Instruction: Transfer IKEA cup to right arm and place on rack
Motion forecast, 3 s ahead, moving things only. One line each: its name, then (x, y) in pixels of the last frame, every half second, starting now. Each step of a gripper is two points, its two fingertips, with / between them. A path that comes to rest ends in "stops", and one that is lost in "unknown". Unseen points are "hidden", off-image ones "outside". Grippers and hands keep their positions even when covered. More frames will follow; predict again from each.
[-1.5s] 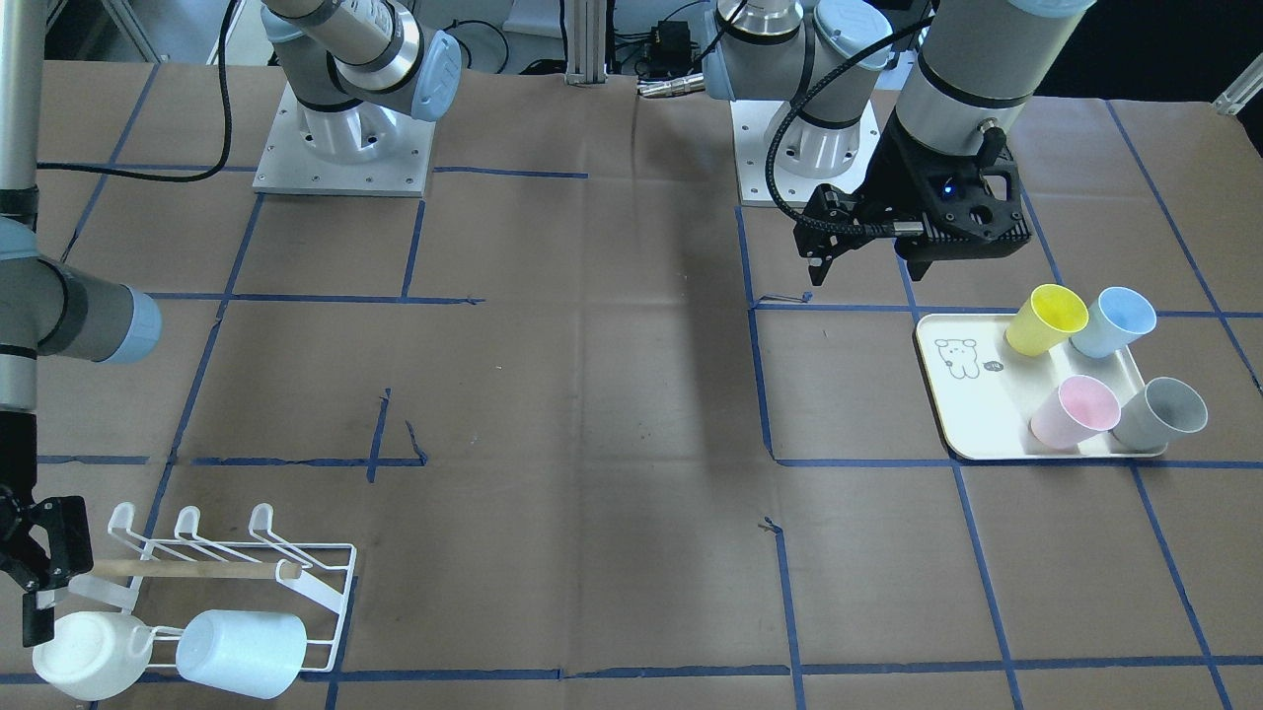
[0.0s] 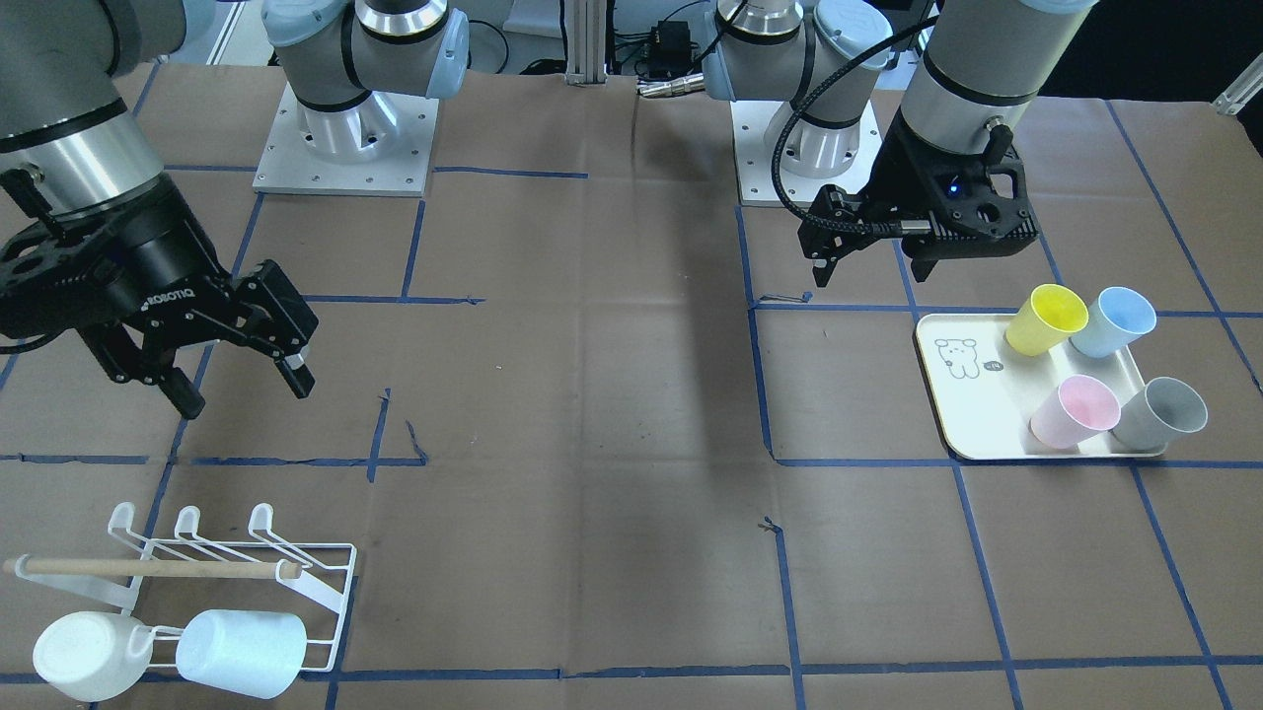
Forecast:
robot's right gripper: (309, 384)/(209, 403) (358, 290)/(262, 295) (369, 227)/(275, 223) (382, 225)/(291, 220) stops

